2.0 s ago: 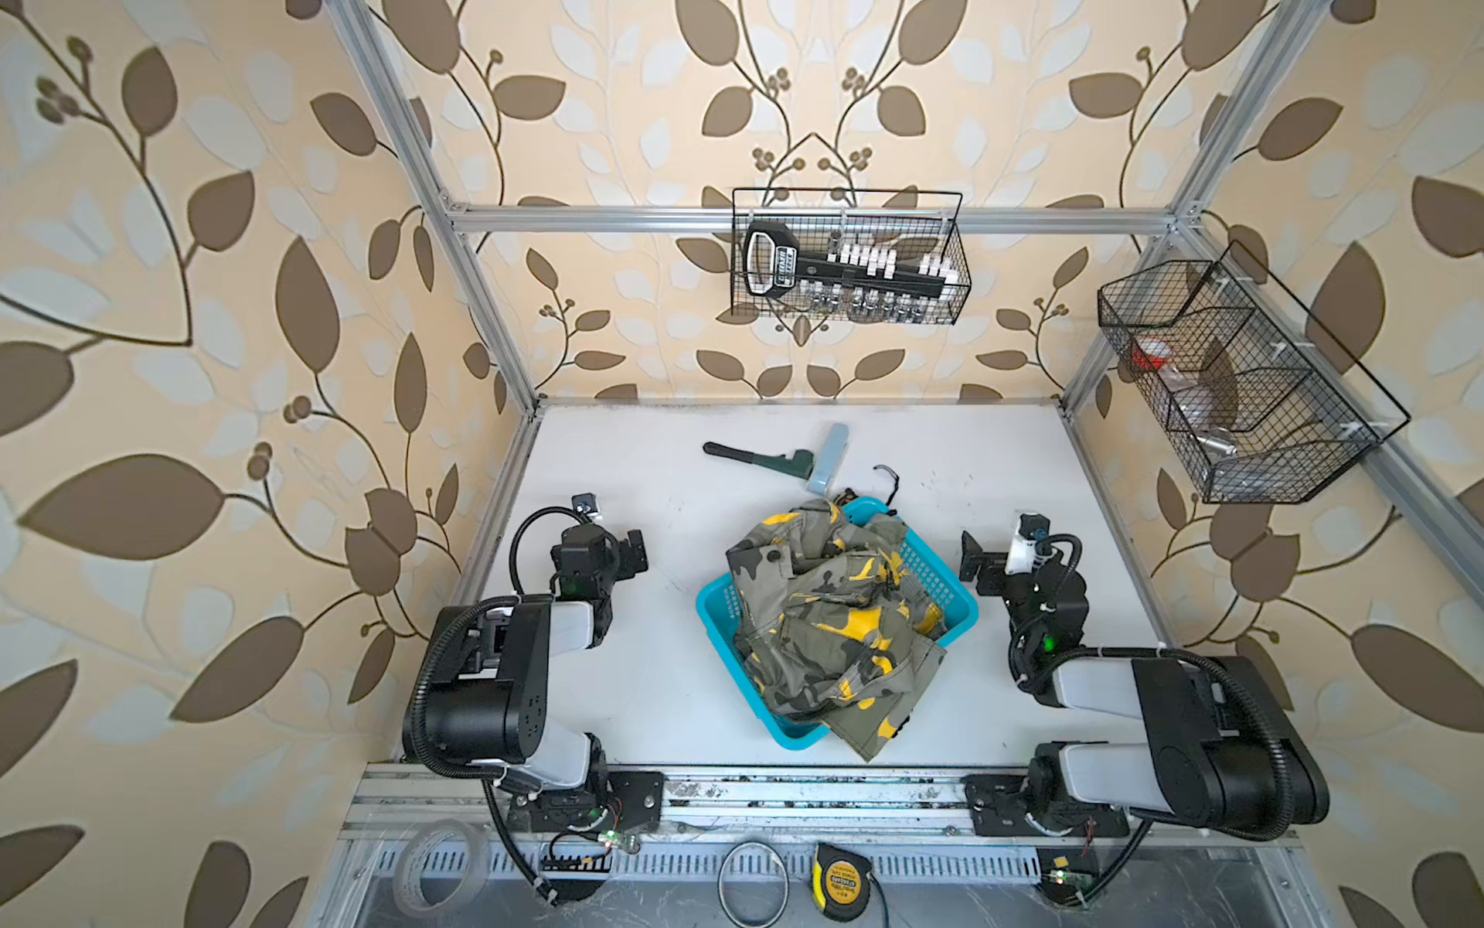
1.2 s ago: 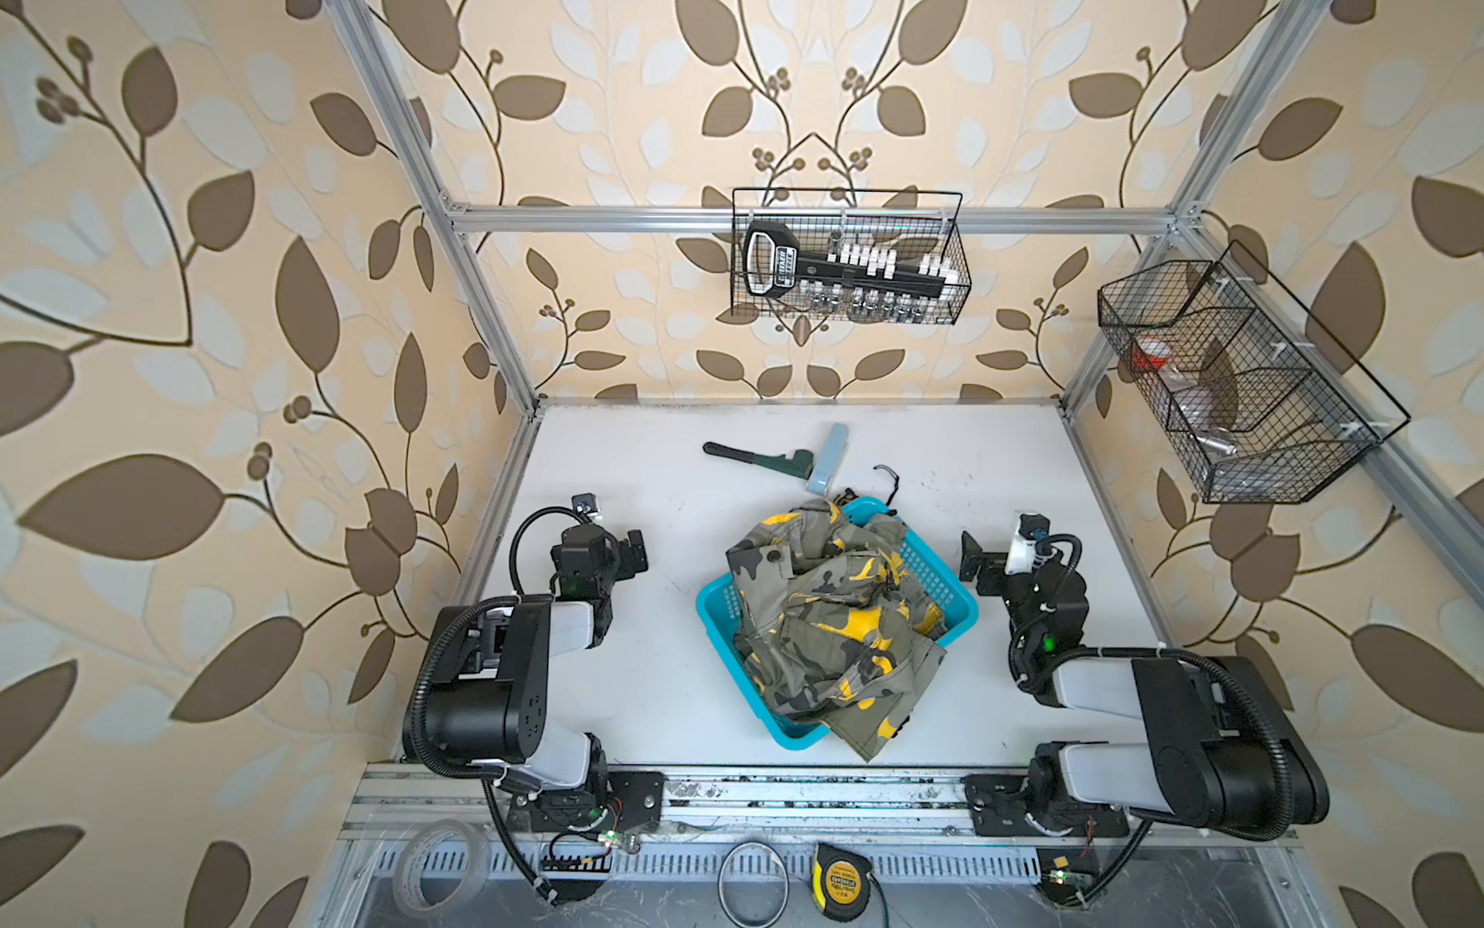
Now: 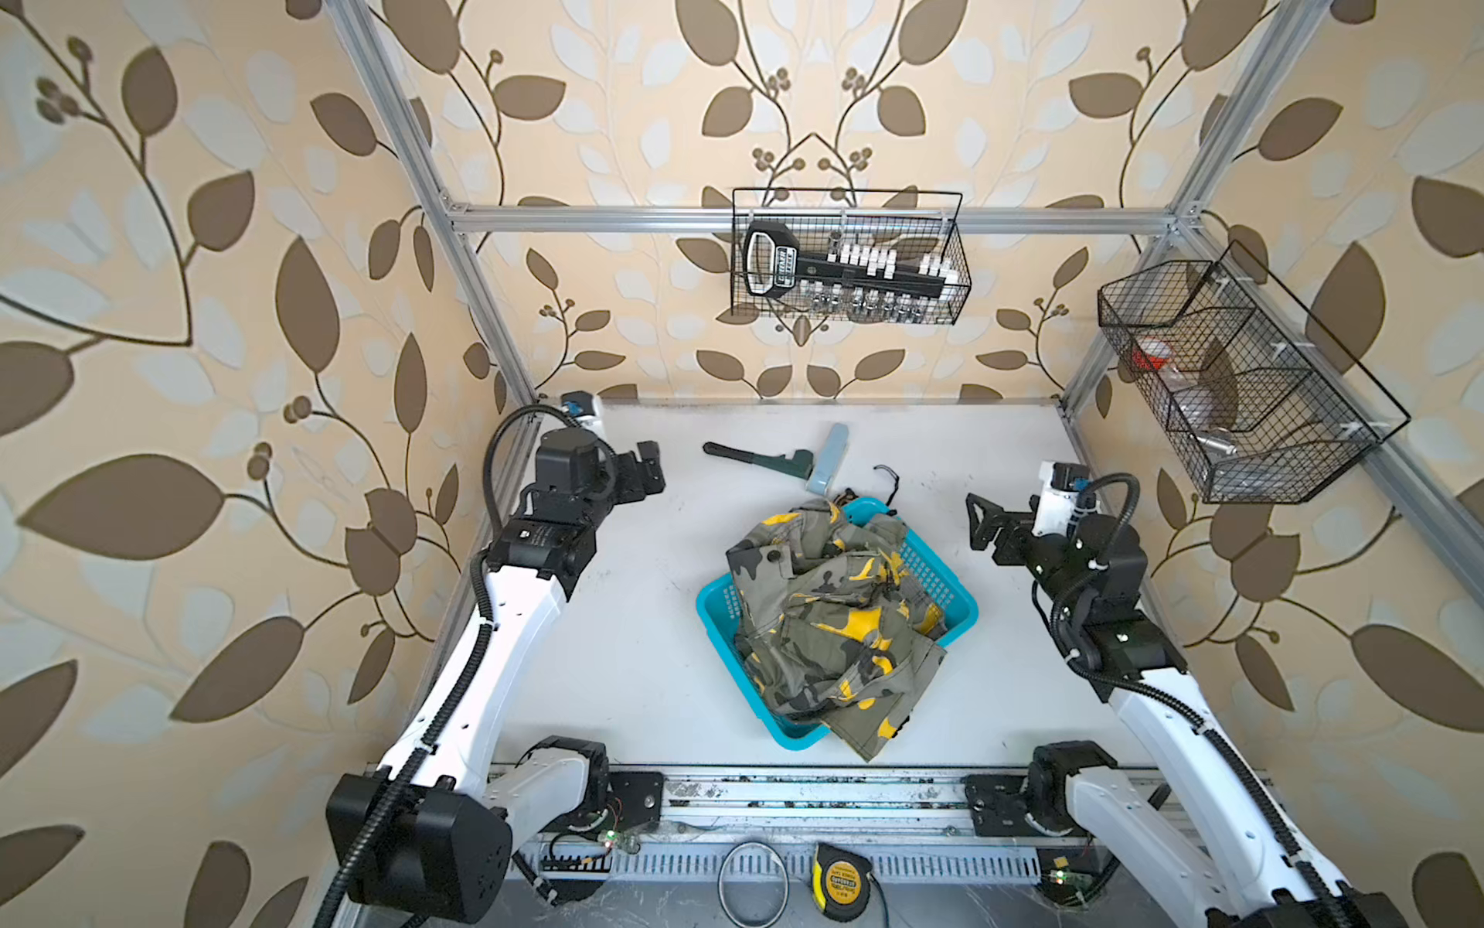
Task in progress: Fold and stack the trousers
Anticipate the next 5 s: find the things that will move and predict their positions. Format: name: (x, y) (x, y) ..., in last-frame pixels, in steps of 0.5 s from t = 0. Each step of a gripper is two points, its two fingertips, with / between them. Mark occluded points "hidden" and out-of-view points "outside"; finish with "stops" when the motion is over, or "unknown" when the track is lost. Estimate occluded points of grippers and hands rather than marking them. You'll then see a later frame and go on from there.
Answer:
grey and yellow camouflage trousers: (832, 619) (832, 619) (836, 623) (842, 624) (849, 607) (819, 563) (753, 549) (742, 576) (735, 579) (728, 583) (717, 585)
teal plastic basket: (835, 619) (835, 619) (835, 619) (836, 619) (851, 606) (894, 570) (910, 553) (923, 529) (924, 529) (925, 529) (936, 537)
left gripper: (642, 443)/(656, 443) (768, 557)/(763, 573) (825, 602)/(813, 622) (859, 623)/(850, 636) (846, 543)/(839, 552) (735, 450)/(731, 459) (610, 479)/(606, 488) (656, 529)/(649, 536) (719, 559)/(710, 568) (781, 589)/(770, 600) (767, 574)/(758, 581)
right gripper: (969, 494)/(965, 531) (941, 561)/(941, 582) (929, 591)/(934, 610) (937, 607)/(943, 619) (959, 595)/(964, 604) (1002, 564)/(1007, 574) (1011, 537)/(1016, 546) (1013, 514)/(1017, 523) (1006, 527)/(1011, 536) (999, 541)/(1004, 550) (1008, 544)/(1012, 553)

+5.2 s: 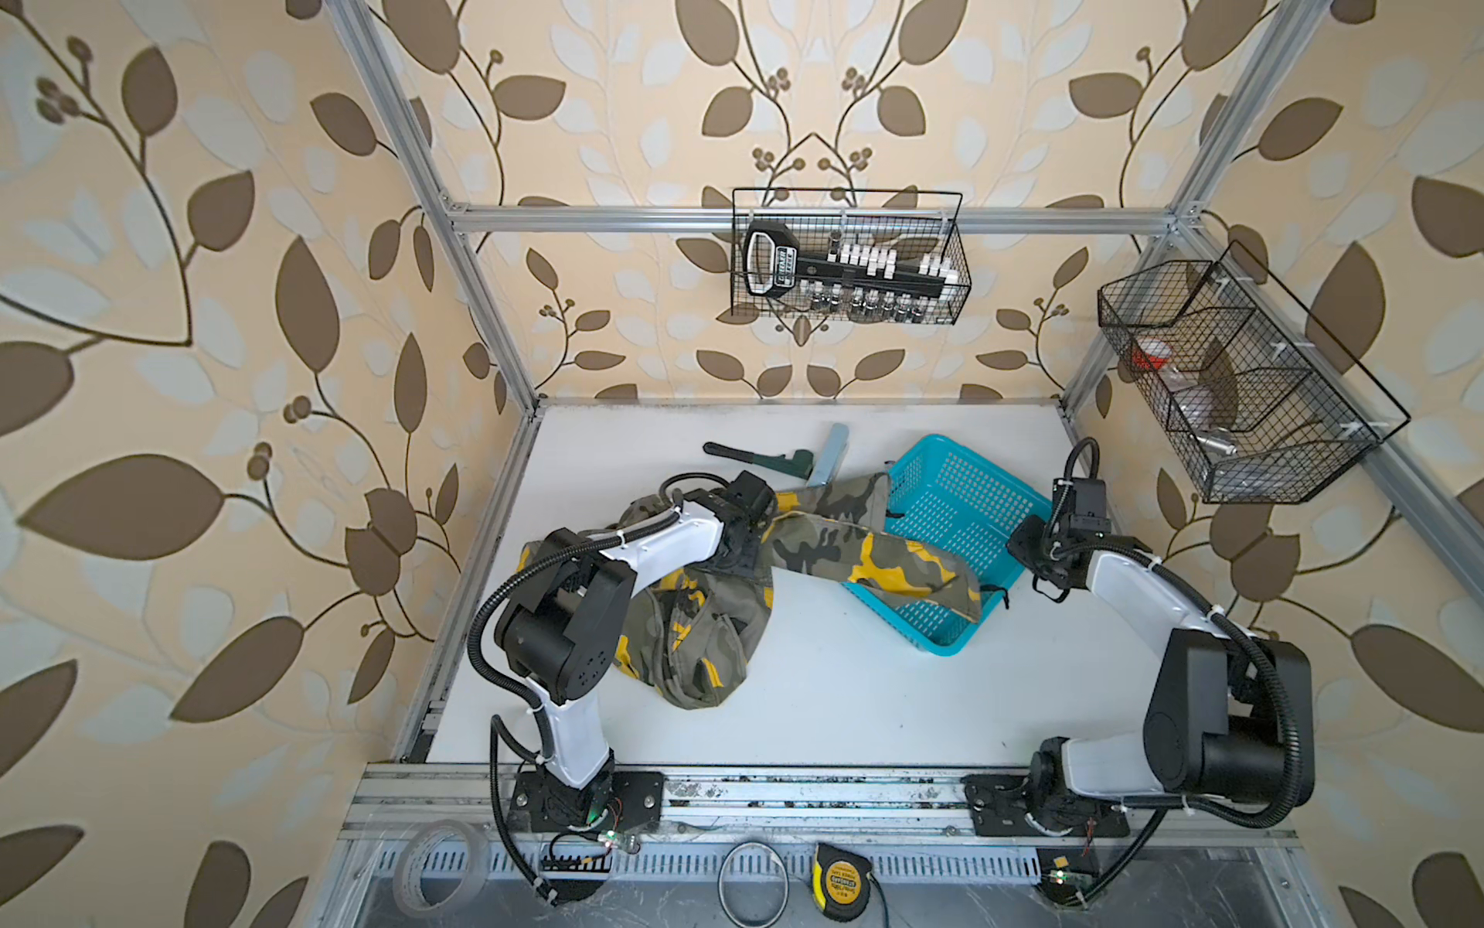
grey and yellow camouflage trousers: (712, 585) (661, 581) (642, 585) (648, 591) (656, 594) stops
teal plastic basket: (941, 541) (966, 523) (981, 494) (987, 487) (986, 487) (986, 485) (1018, 463) (1043, 445) stops
left gripper: (749, 561)/(742, 566) (683, 559)/(676, 564) (657, 561)/(649, 566) (679, 569)/(668, 577) (709, 578)/(694, 589) (712, 578)/(696, 589) (735, 582)/(719, 594) (756, 582)/(740, 596) (706, 539)/(694, 561) (675, 556)/(665, 572) (645, 572)/(635, 583)
right gripper: (1013, 543)/(1018, 552) (1032, 508)/(1036, 517) (1038, 470)/(1043, 480) (1009, 464)/(1013, 479) (946, 474)/(949, 494) (883, 483)/(888, 494) (927, 475)/(932, 489) (955, 466)/(960, 484) (903, 474)/(908, 499) (875, 510)/(881, 535) (847, 546)/(854, 570)

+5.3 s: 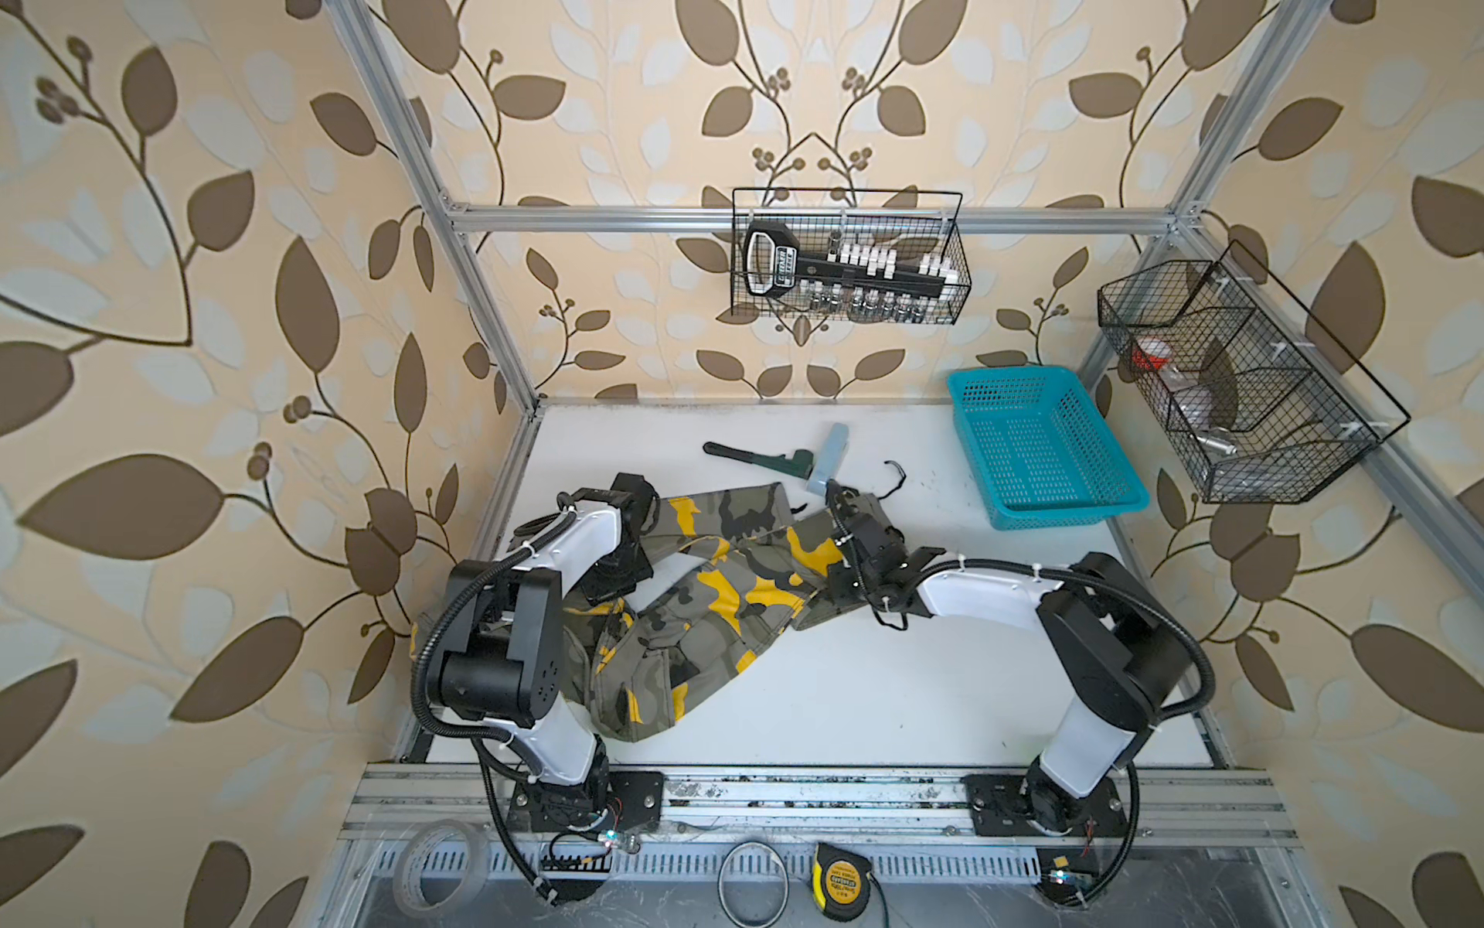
grey and yellow camouflage trousers: (661, 599) (672, 592) (665, 592) (677, 594) (761, 594) (765, 612) stops
left gripper: (626, 582)/(617, 589) (666, 511)/(657, 516) (643, 506)/(634, 511) (617, 520)/(608, 524) (705, 501)/(696, 508) (645, 531)/(635, 538) (632, 546)/(623, 553) (639, 533)/(630, 540) stops
right gripper: (830, 568)/(837, 592) (864, 569)/(870, 591) (826, 572)/(834, 592) (858, 594)/(863, 603) (988, 594)/(992, 603) (934, 619)/(941, 636) (812, 550)/(822, 570) (762, 538)/(774, 559) (793, 556)/(805, 578) (836, 559)/(848, 582) (785, 542)/(796, 563)

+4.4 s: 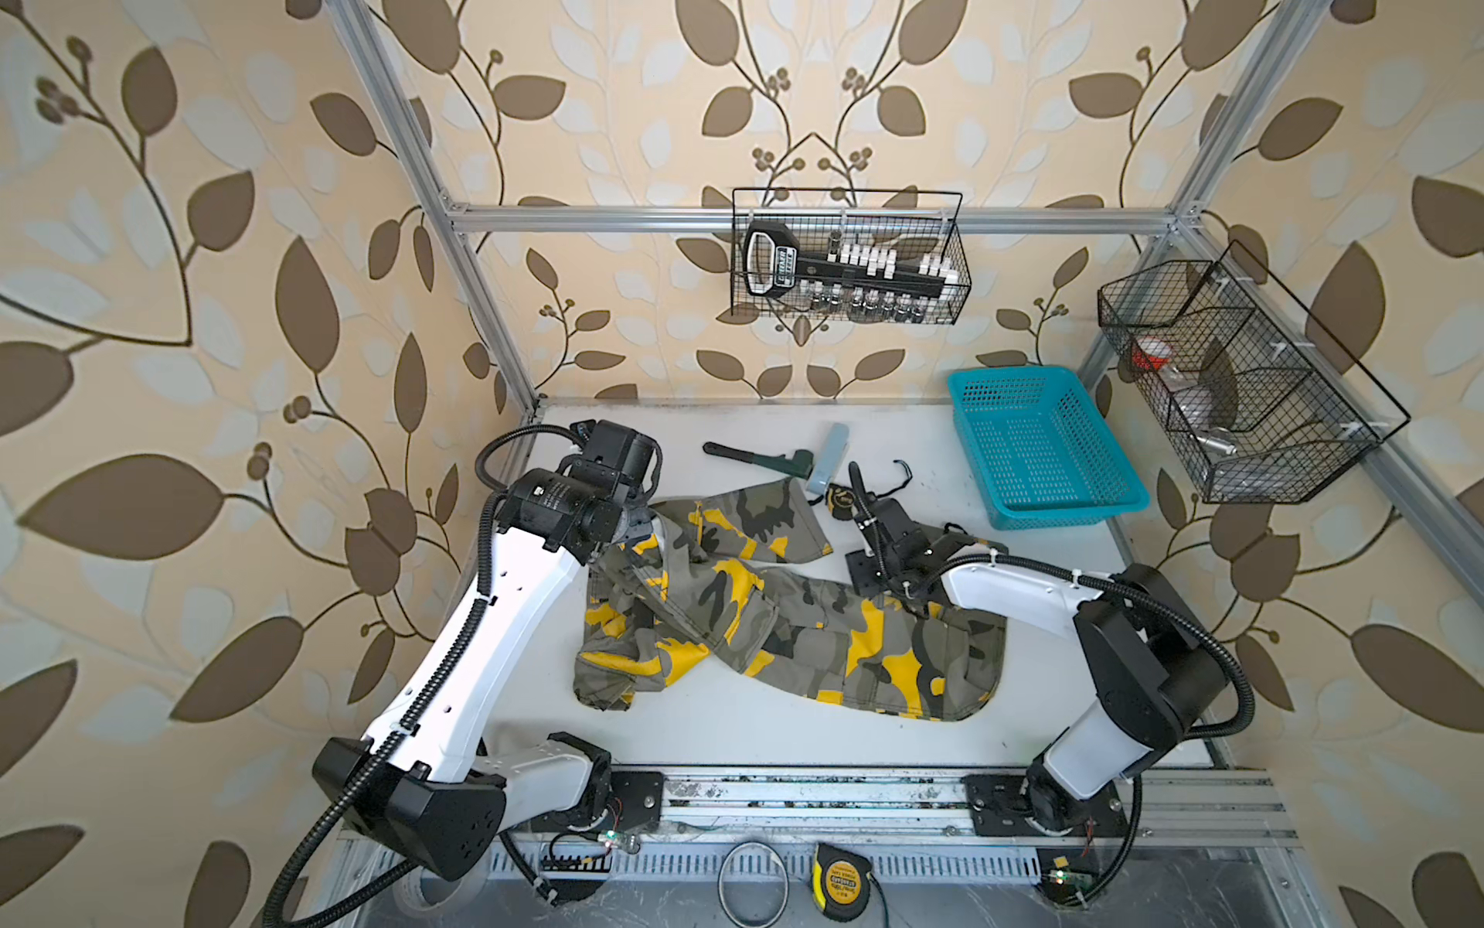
grey and yellow camouflage trousers: (765, 612) (765, 612) (765, 612) (774, 615) (819, 619) (796, 616) (785, 617) (790, 617) (791, 617) (793, 613) (821, 585)
left gripper: (640, 522)/(631, 529) (640, 529)/(631, 536) (645, 529)/(635, 536) (645, 529)/(635, 536) (656, 510)/(647, 517) (593, 564)/(584, 571) (558, 599)/(549, 606) (555, 591)/(546, 598) (552, 580)/(543, 587) (552, 570)/(543, 577) (547, 522)/(537, 529)
right gripper: (849, 564)/(860, 587) (786, 541)/(798, 564) (781, 548)/(788, 559) (821, 541)/(826, 550) (1020, 573)/(1023, 582) (1033, 568)/(1037, 578) (1014, 586)/(1019, 604) (946, 627)/(952, 654) (943, 649)/(950, 671) (954, 656)/(959, 667) (1044, 570)/(1049, 580)

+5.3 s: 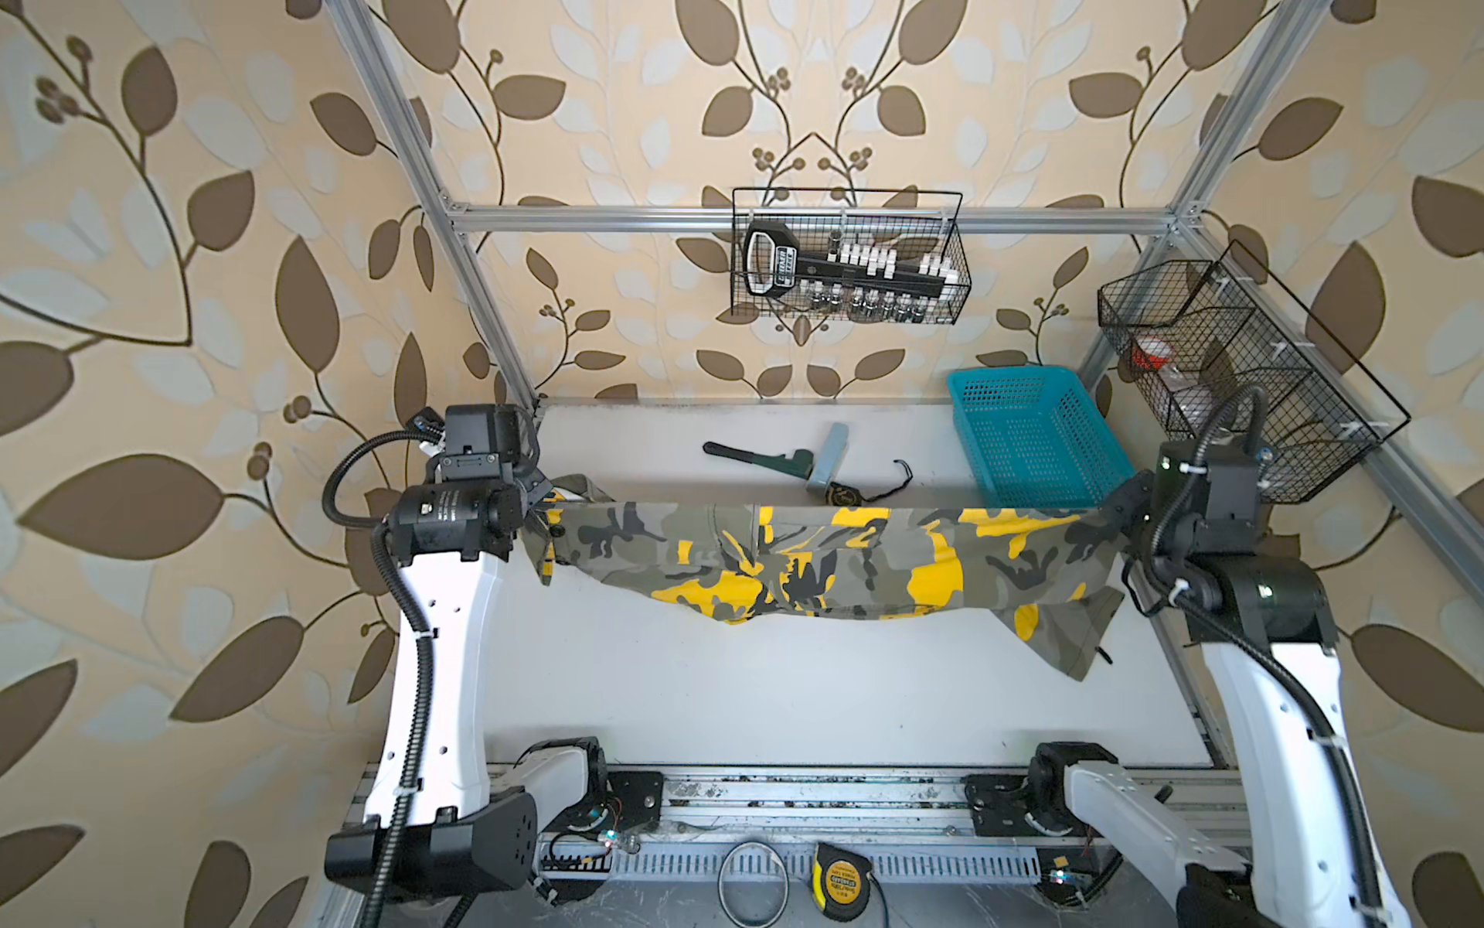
grey and yellow camouflage trousers: (842, 564) (827, 559) (816, 599) (810, 618) (804, 637) (802, 640) (802, 640) (798, 640) (788, 638) stops
left gripper: (543, 487)/(533, 494) (554, 491)/(544, 498) (561, 573)/(552, 580) (566, 573)/(555, 586) (572, 573)/(558, 593) (628, 561)/(617, 584) (665, 560)/(653, 582) (668, 563)/(658, 581) stops
right gripper: (1111, 506)/(1115, 515) (1089, 520)/(1093, 529) (1069, 643)/(1074, 652) (1082, 623)/(1087, 636) (1094, 603)/(1101, 620) (1017, 577)/(1028, 600) (1002, 579)/(1012, 595) (997, 587)/(1003, 596) (974, 592)/(979, 601) (973, 581)/(976, 601) (960, 572)/(962, 601)

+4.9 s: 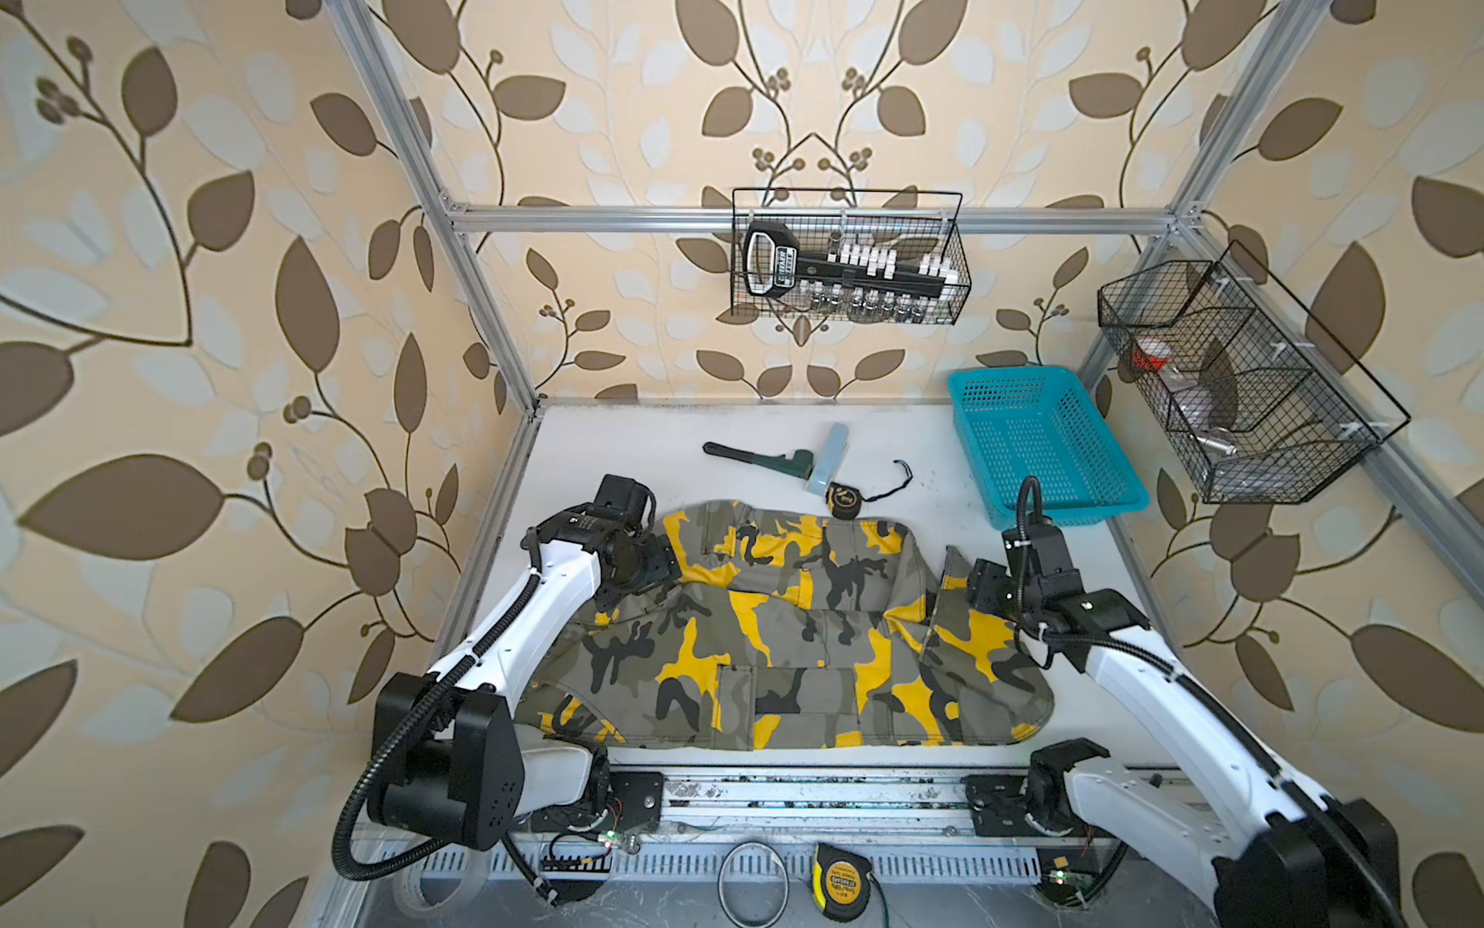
grey and yellow camouflage trousers: (781, 640) (781, 640) (789, 640) (803, 640) (809, 640) stops
right gripper: (972, 573)/(974, 601) (947, 582)/(952, 601) (991, 595)/(997, 605) (1066, 602)/(1071, 612) (1071, 580)/(1081, 598) (1049, 568)/(1062, 586) (1063, 573)/(1075, 589) (1078, 573)/(1086, 583) (1099, 573)/(1104, 580) (1057, 531)/(1064, 538) (1097, 559)/(1104, 568)

